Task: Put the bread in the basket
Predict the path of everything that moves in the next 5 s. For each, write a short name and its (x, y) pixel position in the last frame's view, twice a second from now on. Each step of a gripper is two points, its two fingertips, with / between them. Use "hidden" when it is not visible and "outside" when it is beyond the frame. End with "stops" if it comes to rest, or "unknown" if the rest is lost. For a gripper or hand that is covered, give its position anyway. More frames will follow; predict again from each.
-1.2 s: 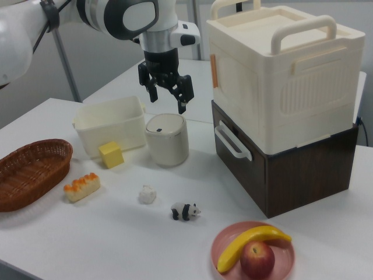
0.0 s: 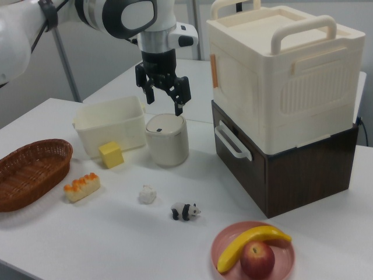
toy bread with orange top: (82, 187) (82, 187) (82, 187) (82, 187) (82, 187) (82, 187) (82, 187) (76, 177) (67, 162) (58, 148) (50, 148)
black robot gripper: (150, 103)/(178, 115) (149, 106)/(177, 117) (148, 110)/(176, 120) (141, 116)/(168, 126) (126, 126)/(153, 135) (91, 147)/(115, 155) (83, 166)/(103, 173) (78, 163)/(94, 169) (70, 150)/(82, 157) (63, 138)/(71, 144) (70, 131)/(81, 137)

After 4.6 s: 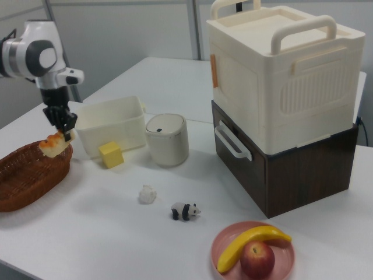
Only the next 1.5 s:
toy bread with orange top: (56, 143) (48, 149) (39, 155) (31, 161)
black robot gripper: (61, 135)/(68, 141) (74, 129)/(86, 136) (88, 124)/(104, 131) (101, 118)/(122, 126)

